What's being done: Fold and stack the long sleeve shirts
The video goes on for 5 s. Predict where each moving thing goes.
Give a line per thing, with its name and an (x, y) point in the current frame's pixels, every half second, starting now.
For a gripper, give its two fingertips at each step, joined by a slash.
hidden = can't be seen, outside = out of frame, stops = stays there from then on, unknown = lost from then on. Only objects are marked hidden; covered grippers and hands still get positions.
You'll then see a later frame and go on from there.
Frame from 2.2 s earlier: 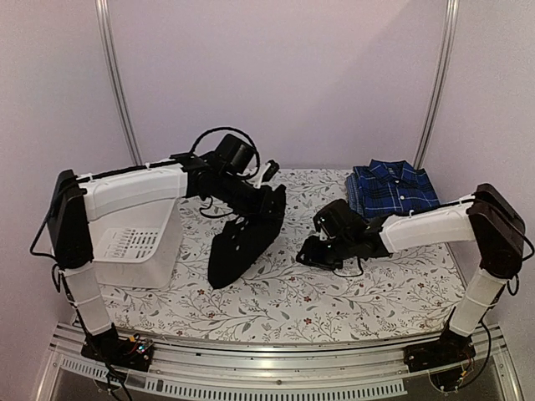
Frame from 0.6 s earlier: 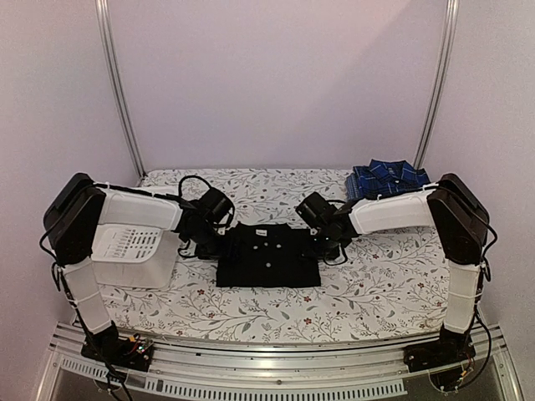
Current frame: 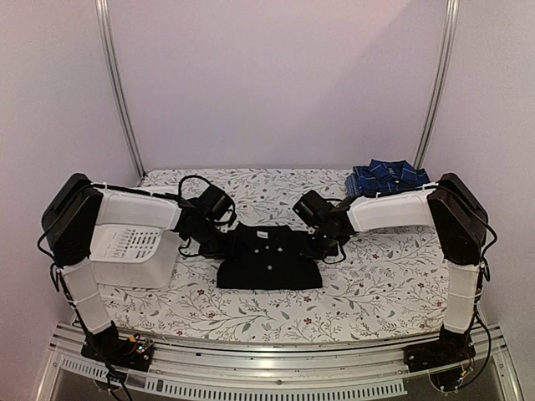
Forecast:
black button-up shirt: (269, 258) (251, 281) (237, 299) stops
dark blue plaid shirt: (395, 189) (395, 189) (395, 189) (395, 189) (395, 189) (395, 189) (395, 189) (395, 189) (390, 196) (366, 214) (360, 218)
light blue checked shirt: (391, 197) (391, 197) (391, 197) (391, 197) (391, 197) (391, 197) (391, 197) (391, 197) (385, 205) (362, 224) (355, 229)
robot's left gripper: (234, 257)/(235, 257) (208, 279)/(209, 279) (192, 272)/(202, 273) (214, 285)/(217, 285) (210, 261)/(222, 263) (214, 245)/(228, 247) (214, 243)/(228, 245) (214, 244)/(228, 245) (216, 248)/(230, 249) (208, 269)/(221, 271) (190, 282)/(203, 283)
robot's right gripper: (307, 255)/(308, 255) (286, 284)/(287, 284) (287, 288)/(304, 287) (298, 266)/(315, 266) (337, 236)/(354, 238) (353, 227)/(366, 227) (357, 221)/(367, 222) (362, 218)/(363, 218) (354, 233)/(354, 233) (321, 260)/(321, 260) (295, 274)/(307, 274)

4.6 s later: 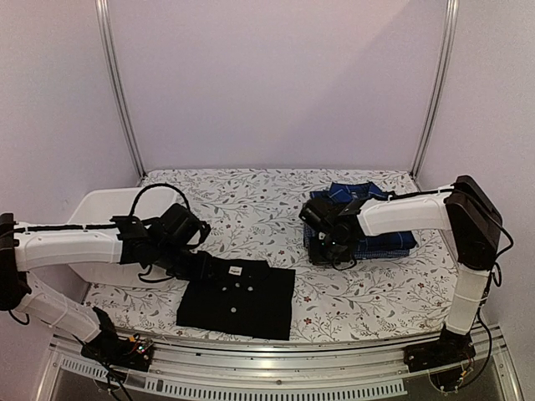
black button-up shirt: (237, 299) (237, 299) (237, 299) (245, 297) (245, 296) (245, 296) (245, 296) (244, 293) (243, 273) (283, 227) (335, 195)
robot's left gripper: (203, 273)/(216, 275) (184, 287)/(198, 287) (179, 299)/(193, 298) (193, 305)/(207, 305) (190, 298)/(209, 298) (202, 294)/(216, 294) (211, 295)/(212, 295) (208, 285)/(210, 285) (210, 263)/(211, 263) (248, 213)/(249, 213) (305, 177)/(306, 177)
robot's right gripper: (317, 261)/(322, 261) (291, 286)/(304, 285) (287, 294)/(294, 293) (297, 287)/(300, 287) (293, 290)/(305, 289) (284, 292)/(298, 290) (286, 290)/(286, 290) (282, 283)/(283, 283) (274, 261)/(274, 261) (308, 209)/(309, 209) (367, 172)/(368, 172)

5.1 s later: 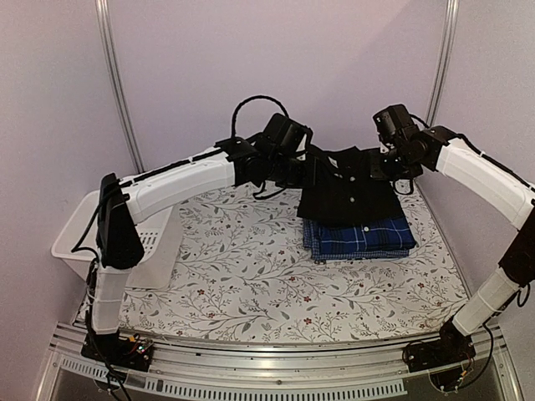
black button-up shirt: (349, 188) (367, 200) (368, 210) (366, 214) (366, 215) (366, 215) (366, 215) (366, 215) (366, 215) (370, 211) (382, 199)
dark blue plaid shirt: (360, 218) (360, 219) (360, 220) (360, 220) (360, 221) (360, 221) (360, 221) (360, 221) (360, 221) (364, 217) (377, 206)
light blue checked shirt: (355, 229) (355, 229) (355, 229) (355, 229) (355, 229) (355, 229) (355, 229) (355, 229) (355, 229) (359, 226) (372, 214)
robot's left gripper: (316, 178)/(317, 178) (334, 195)/(335, 195) (324, 209)/(335, 209) (316, 208)/(323, 208) (307, 209)/(314, 209) (278, 198)/(297, 198) (242, 206)/(274, 206) (229, 203)/(261, 203) (226, 204)/(259, 204) (223, 205)/(256, 206) (223, 207)/(256, 207)
robot's right gripper: (379, 171)/(380, 171) (400, 184)/(401, 184) (403, 193)/(416, 193) (399, 185)/(411, 186) (398, 192)/(410, 194) (360, 207)/(378, 208) (311, 259)/(345, 256) (291, 275)/(326, 276) (295, 262)/(327, 267) (297, 257)/(328, 264) (314, 240)/(343, 248)

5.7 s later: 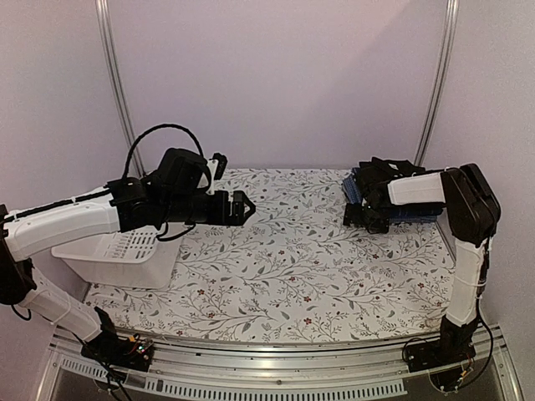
robot's left gripper: (221, 208)/(254, 208) (222, 209)/(255, 209) (221, 210)/(254, 209) (220, 209)/(253, 208) (216, 209)/(249, 208) (203, 211)/(236, 210) (197, 209)/(230, 208) stops
robot's right gripper: (349, 222)/(376, 228) (351, 220)/(378, 224) (352, 217)/(378, 222) (343, 202)/(372, 208) (315, 202)/(347, 206) (303, 212)/(337, 214) (321, 195)/(353, 200) (323, 196)/(356, 201) (328, 190)/(361, 196) stops

